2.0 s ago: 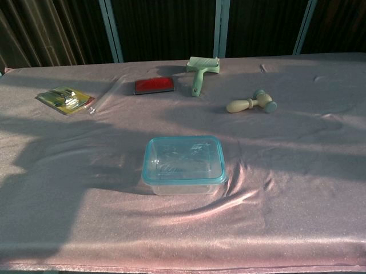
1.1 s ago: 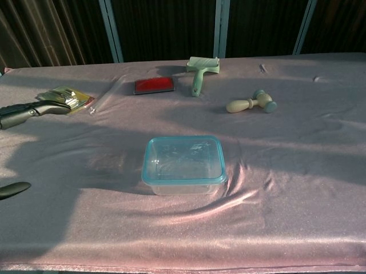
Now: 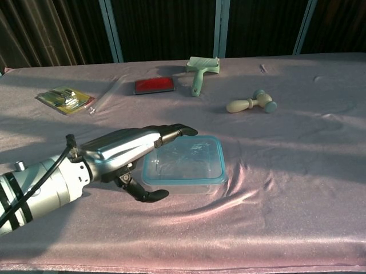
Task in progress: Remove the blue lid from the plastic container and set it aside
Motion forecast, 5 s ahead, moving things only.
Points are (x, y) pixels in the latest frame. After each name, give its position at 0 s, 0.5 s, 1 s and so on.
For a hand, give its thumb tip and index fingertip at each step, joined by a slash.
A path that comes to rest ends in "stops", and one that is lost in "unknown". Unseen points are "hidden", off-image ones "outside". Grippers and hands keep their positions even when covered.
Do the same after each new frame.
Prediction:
blue plastic lid: (184, 160) (183, 159) (183, 158) (191, 158) (194, 159) stops
clear plastic container: (184, 167) (183, 166) (183, 165) (191, 165) (194, 166) stops
left robot hand: (168, 192)/(197, 133) (163, 187)/(188, 132) (164, 187)/(187, 132) (172, 189)/(193, 133) (175, 190)/(194, 133) (176, 191)/(196, 134) (175, 191)/(196, 133) stops
right robot hand: outside outside outside outside (324, 177)/(283, 121) (269, 184)/(246, 155) (246, 185)/(228, 161) (236, 188)/(222, 167) (232, 186)/(221, 168) (232, 184)/(223, 167) (231, 181)/(225, 165)

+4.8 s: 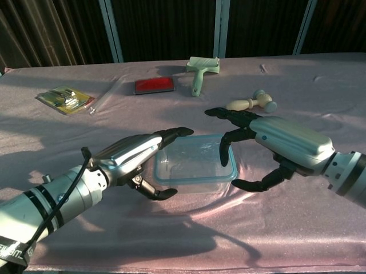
blue plastic lid: (196, 159) (195, 159) (195, 158) (195, 157) (194, 156) (196, 156) (204, 149) (218, 135) (258, 122) (277, 135) (275, 146)
clear plastic container: (195, 166) (195, 166) (195, 166) (194, 166) (193, 167) (195, 169) (201, 170) (200, 173) (197, 176) stops
left robot hand: (177, 191)/(193, 132) (177, 191)/(193, 132) (177, 191)/(192, 133) (176, 191)/(192, 133) (175, 193)/(192, 134) (176, 192)/(192, 131) (177, 180)/(192, 119) (163, 163)/(178, 101) (101, 149)/(117, 90) (27, 147)/(34, 88) outside
right robot hand: (232, 182)/(224, 166) (231, 179)/(226, 163) (231, 176)/(227, 159) (229, 168)/(226, 152) (225, 164)/(224, 153) (224, 163)/(227, 158) (226, 157)/(235, 154) (236, 144)/(250, 142) (274, 131)/(288, 128) (300, 154)/(284, 117) outside

